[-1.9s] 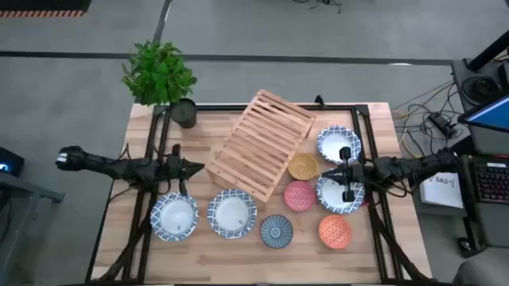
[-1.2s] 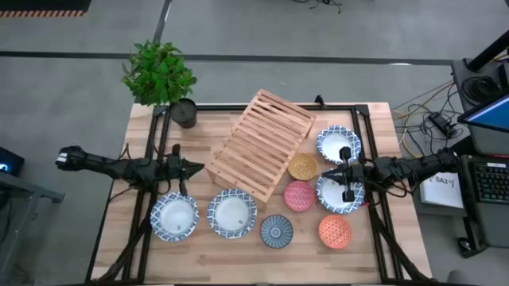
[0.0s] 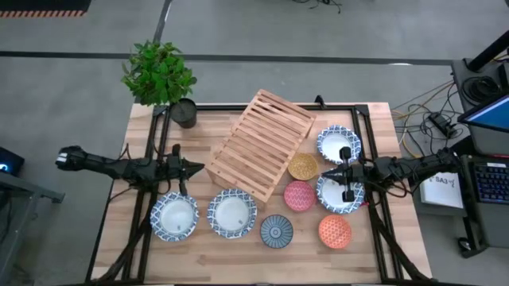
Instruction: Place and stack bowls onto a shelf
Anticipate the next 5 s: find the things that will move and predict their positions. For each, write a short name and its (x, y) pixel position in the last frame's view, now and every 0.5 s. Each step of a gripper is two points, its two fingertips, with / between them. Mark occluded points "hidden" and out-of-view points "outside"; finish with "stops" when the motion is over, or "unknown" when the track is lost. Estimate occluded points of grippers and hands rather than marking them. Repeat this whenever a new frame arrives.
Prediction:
robot's left gripper: (205, 166)/(205, 166) (205, 166)/(205, 166) (205, 173)/(205, 173) (196, 183)/(196, 183) (203, 201)/(203, 201) (218, 209)/(218, 209) (226, 231)/(226, 231) (228, 234)/(228, 234) (235, 236)/(235, 244) stops
robot's right gripper: (319, 176)/(319, 176) (319, 176)/(319, 176) (320, 170)/(320, 170) (320, 169)/(320, 169) (321, 168)/(321, 168) (328, 178)/(328, 178) (324, 200)/(324, 200) (334, 221)/(334, 221) (338, 224)/(338, 224) (338, 225)/(338, 225) (334, 224)/(334, 224)

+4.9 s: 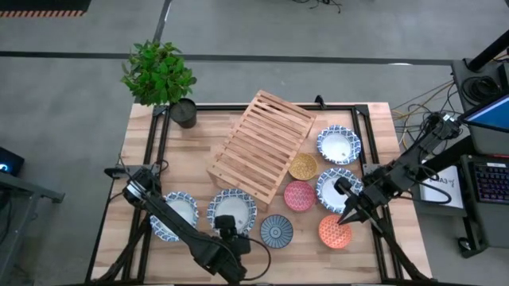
robot's left gripper: (238, 235)/(239, 246) (228, 236)/(228, 247) (223, 218)/(226, 224) (213, 205)/(216, 211) (205, 200)/(206, 204) (200, 206)/(201, 209) stops
robot's right gripper: (338, 225)/(337, 225) (308, 229)/(308, 229) (273, 240)/(273, 240) (247, 232)/(247, 232) (224, 235)/(224, 235) (219, 224)/(219, 224) (226, 227)/(226, 223) (236, 241)/(235, 227) (239, 241)/(238, 228) (242, 237)/(241, 227) (237, 235)/(237, 233)

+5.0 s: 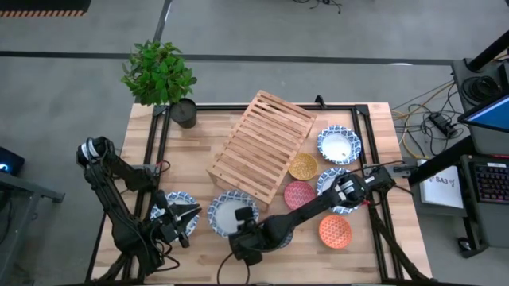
white bowl with blue patterned rim: (233, 215) (220, 230) (218, 227) (238, 175) (255, 141) (261, 129) (265, 120) (268, 114) stops
robot's right gripper: (237, 235)/(237, 233) (228, 246)/(228, 244) (231, 246)/(230, 244) (247, 198)/(247, 196) (254, 158)/(254, 156) (263, 127)/(263, 126) (261, 132)/(262, 126) (259, 139)/(262, 130) (264, 182)/(266, 171) (273, 245)/(272, 233) (278, 251)/(278, 240)

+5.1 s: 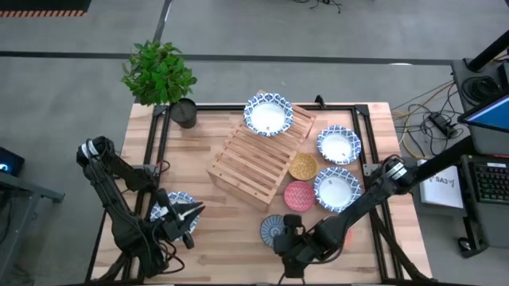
small dark blue patterned bowl: (277, 231) (277, 231) (277, 231) (278, 230) (261, 242) (246, 222) (242, 178) (243, 154) stops
robot's right gripper: (279, 253)/(279, 242) (279, 253)/(278, 242) (277, 250)/(277, 241) (278, 248)/(278, 248) (267, 262)/(266, 262) (248, 244)/(248, 244) (243, 191)/(243, 190) (245, 170)/(245, 170) (247, 169)/(247, 169) (247, 171)/(246, 166) (245, 169)/(244, 161)

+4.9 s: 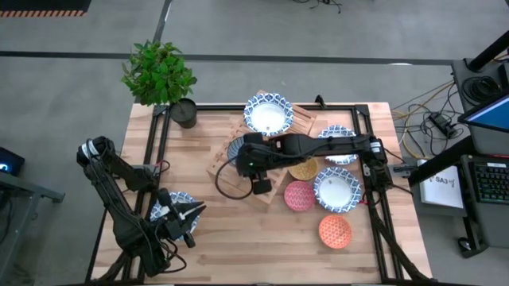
white bowl with blue patterned rim: (174, 217) (174, 217) (174, 217) (174, 217) (175, 217) (175, 218) (177, 222) (198, 236) (235, 214) (253, 157) (265, 106)
robot's left gripper: (204, 203)/(205, 205) (205, 210)/(206, 212) (181, 227)/(183, 228) (181, 237)/(183, 239) (186, 233)/(191, 238) (191, 231)/(197, 237) (193, 233)/(194, 234) (202, 253)/(202, 253) (228, 241)/(228, 241) (255, 171)/(255, 171) (259, 125)/(259, 125)
robot's right gripper: (245, 169)/(244, 161) (251, 184)/(249, 176) (279, 233)/(276, 224) (298, 258)/(295, 250) (304, 263)/(301, 255) (311, 253)/(308, 244) (309, 254)/(306, 246) (310, 263)/(307, 255) (313, 267)/(309, 260) (316, 253)/(313, 248) (313, 225)/(312, 221)

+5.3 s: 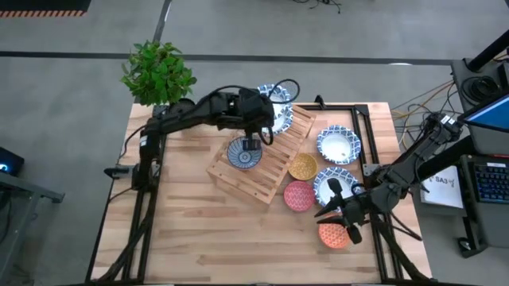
robot's left gripper: (261, 122)/(261, 122) (263, 123)/(263, 123) (263, 120)/(263, 125) (262, 118)/(262, 129) (254, 119)/(253, 133) (260, 129)/(260, 134) (261, 131)/(261, 131) (262, 128)/(262, 128) (263, 133)/(263, 133) (265, 125)/(265, 125) (265, 131)/(265, 131)

